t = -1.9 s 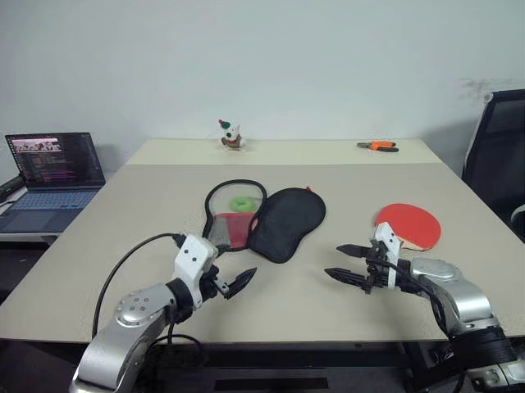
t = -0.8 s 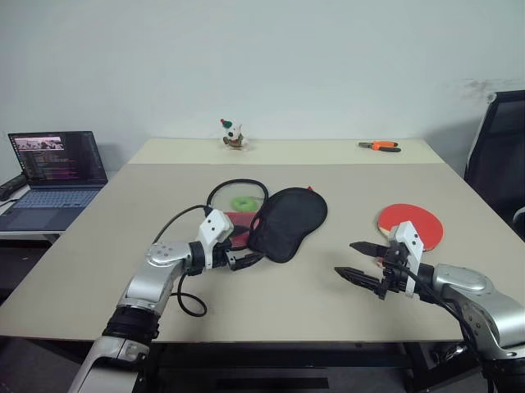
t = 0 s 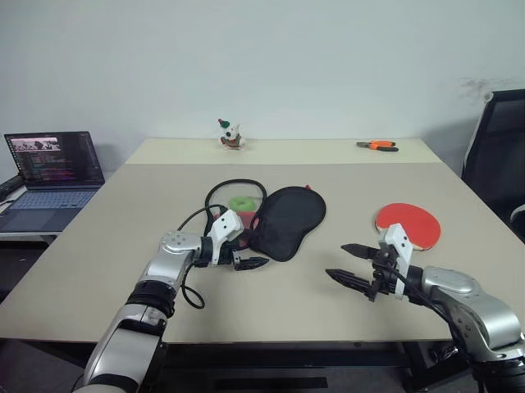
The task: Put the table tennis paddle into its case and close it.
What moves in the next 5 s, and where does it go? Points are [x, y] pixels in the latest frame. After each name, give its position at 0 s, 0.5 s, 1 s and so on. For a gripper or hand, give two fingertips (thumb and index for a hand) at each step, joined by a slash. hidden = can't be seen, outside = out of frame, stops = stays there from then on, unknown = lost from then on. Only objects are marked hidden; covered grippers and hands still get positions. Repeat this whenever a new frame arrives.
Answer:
red and black paddle case: [264, 219] [266, 219] [263, 219] [262, 217] [273, 231] [287, 237] [292, 238] [291, 238] [290, 238] [287, 238] [285, 238]
red table tennis paddle: [406, 230] [408, 231] [404, 230] [404, 229] [404, 229] [404, 229] [405, 229] [403, 229] [402, 228] [397, 218] [392, 205]
green ring zipper charm: [243, 205] [244, 204] [241, 205] [240, 205] [248, 207] [255, 207] [258, 207] [256, 207] [255, 207] [253, 207] [250, 206]
left gripper: [255, 233]/[269, 260] [212, 233]/[230, 253] [202, 228]/[221, 248] [203, 228]/[223, 248] [214, 230]/[233, 252] [225, 230]/[243, 254] [234, 229]/[251, 254] [242, 225]/[257, 251] stops
right gripper: [340, 246]/[325, 270] [313, 242]/[294, 258] [297, 228]/[279, 245] [287, 237]/[284, 241] [308, 250]/[306, 253] [323, 255]/[321, 259] [360, 234]/[341, 247] [387, 230]/[362, 239] [391, 240]/[378, 244] [391, 235]/[382, 238] [392, 226]/[383, 228]

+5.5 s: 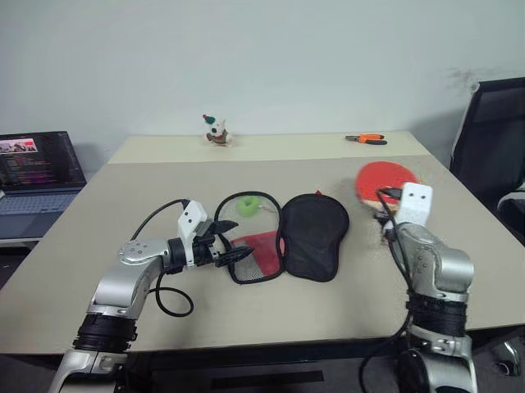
red table tennis paddle: [386, 192] [342, 205] [317, 213] [312, 219] [316, 222] [312, 224] stops
left gripper: [239, 224]/[254, 249] [238, 224]/[254, 248] [233, 225]/[249, 250] [230, 226]/[245, 251] [230, 226]/[244, 251] [232, 227]/[247, 251] [233, 227]/[248, 251] [234, 226]/[248, 251] [234, 226]/[249, 251] [234, 227]/[249, 251] [229, 234]/[238, 250]
right gripper: [393, 217]/[383, 219] [352, 228]/[342, 230] [332, 235]/[322, 237] [326, 241]/[316, 244] [328, 244]/[318, 246] [326, 247]/[316, 249] [325, 248]/[315, 250] [326, 249]/[315, 252] [327, 250]/[315, 252] [330, 250]/[313, 252] [336, 239]/[321, 249]

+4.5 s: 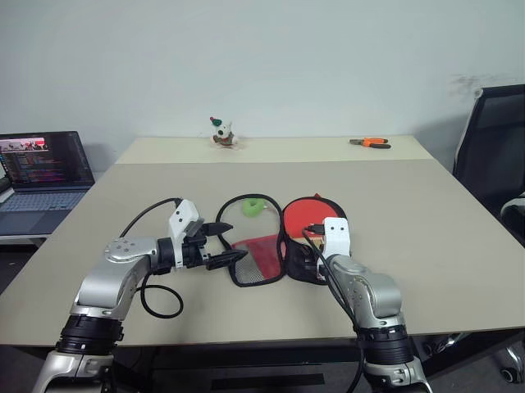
red and black paddle case: [283, 240] [284, 240] [284, 239] [286, 239] [293, 236] [318, 237] [317, 237] [317, 237] [314, 237] [307, 243] [292, 261]
red table tennis paddle: [313, 226] [314, 226] [315, 226] [317, 226] [324, 226] [317, 226] [316, 225] [316, 225] [313, 226] [307, 232] [292, 248]
green ring zipper charm: [253, 206] [254, 206] [255, 206] [258, 206] [264, 205] hidden [255, 206] [255, 206] [252, 207] [251, 210] [248, 216]
left gripper: [234, 227]/[249, 251] [229, 234]/[238, 250] [223, 241]/[228, 249] [222, 242]/[223, 245] [256, 235]/[257, 237] [303, 196]/[304, 198] [251, 225]/[251, 228] [243, 221]/[243, 224] [239, 219]/[239, 221] [236, 228]/[236, 230] [238, 243]/[238, 245]
right gripper: [330, 250]/[313, 252] [336, 239]/[321, 249] [343, 228]/[330, 246] [345, 221]/[334, 245] [349, 219]/[337, 242] [369, 216]/[353, 234] [367, 223]/[345, 234] [351, 231]/[331, 242] [330, 242]/[322, 246] [319, 251]/[316, 254] [306, 269]/[303, 272]

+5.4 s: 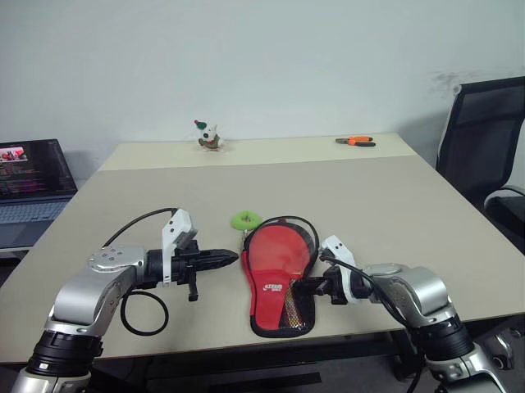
red and black paddle case: [281, 276] [285, 276] [288, 273] stops
red table tennis paddle: [280, 260] [284, 260] [286, 258] [288, 257] [287, 258] [289, 258] [290, 259] [291, 259] [290, 259] stops
green ring zipper charm: [246, 221] [249, 222] [250, 222] [250, 221] [250, 222] [252, 221] [255, 219] [256, 218] [258, 217] [260, 217] [263, 216]
left gripper: [239, 255]/[239, 257] [239, 255]/[239, 258] [241, 256]/[241, 258] [242, 257]/[242, 260] [242, 254]/[243, 257] [243, 232]/[255, 243] [245, 211]/[266, 228] [250, 217]/[262, 227] [255, 219]/[261, 224] [258, 217]/[263, 222] [261, 216]/[265, 220]
right gripper: [294, 283]/[292, 287] [300, 283]/[297, 286] [304, 280]/[301, 283] [317, 270]/[308, 282] [318, 245]/[301, 267] [306, 247]/[288, 267] [294, 248]/[275, 267] [297, 249]/[279, 268] [296, 253]/[278, 272] [292, 258]/[275, 279] [288, 263]/[272, 285]

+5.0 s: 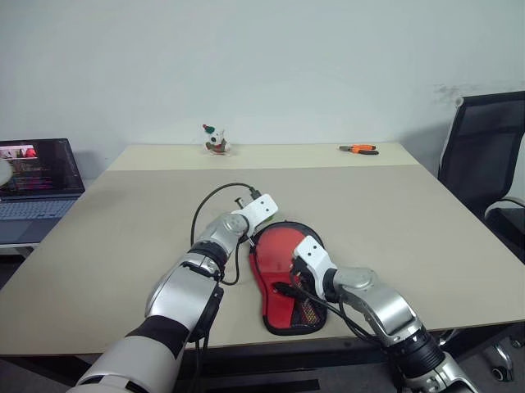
green ring zipper charm: [263, 216] [295, 211] [311, 217] [328, 224] [332, 225] hidden hidden [326, 232] hidden [331, 229] [331, 229]
white handheld controller: [2, 172] [51, 166] [79, 183] [83, 201] [61, 205] [14, 209] hidden hidden hidden hidden hidden
left gripper: [261, 216]/[265, 220] [282, 210]/[286, 214] [306, 215]/[310, 219] [323, 220]/[326, 224] [327, 221]/[330, 225] [323, 222]/[326, 227] [321, 216]/[325, 234] [288, 194]/[301, 216] [249, 189]/[270, 207] [272, 216]/[293, 235] [286, 231]/[305, 251]
right gripper: [288, 263]/[272, 285] [282, 275]/[266, 298] [282, 280]/[266, 303] [281, 280]/[265, 303] [278, 279]/[262, 302] [272, 277]/[256, 299] [269, 274]/[252, 297] [268, 270]/[250, 292] [283, 238]/[265, 259] [338, 215]/[319, 237] [357, 207]/[338, 226]
human hand: outside [60, 157]/[63, 152] [86, 181]/[96, 174] [89, 200]/[104, 195] [67, 201]/[94, 197] [13, 199]/[48, 202] outside outside outside outside outside

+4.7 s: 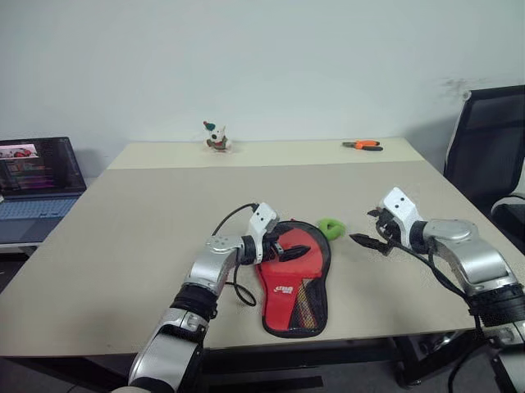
red and black paddle case: [294, 277] [294, 277] [294, 277] [294, 277] [298, 278] [299, 278] [299, 284] [297, 289] [292, 287] stops
red table tennis paddle: [293, 262] [294, 261] [294, 261] [293, 261] [298, 263] [299, 264] [300, 268] [300, 273] [295, 270] stops
green ring zipper charm: [331, 229] [331, 229] [330, 230] [328, 229] [358, 239] [364, 313] [348, 330] [331, 346] [322, 356] stops
left gripper: [290, 228]/[311, 248] [283, 233]/[301, 252] [285, 233]/[302, 253] [288, 234]/[304, 255] [294, 240]/[308, 264] [294, 240]/[310, 263] [295, 239]/[311, 261] [294, 237]/[311, 260] [270, 235]/[284, 257] [239, 242]/[251, 264] [238, 250]/[250, 273]
right gripper: [367, 213]/[349, 236] [350, 204]/[331, 220] [339, 217]/[329, 228] [329, 228]/[328, 233] [362, 237]/[363, 242] [365, 312]/[363, 320] [355, 324]/[353, 339] [341, 328]/[340, 351] [339, 254]/[329, 267] [333, 243]/[323, 248] [325, 246]/[321, 249]

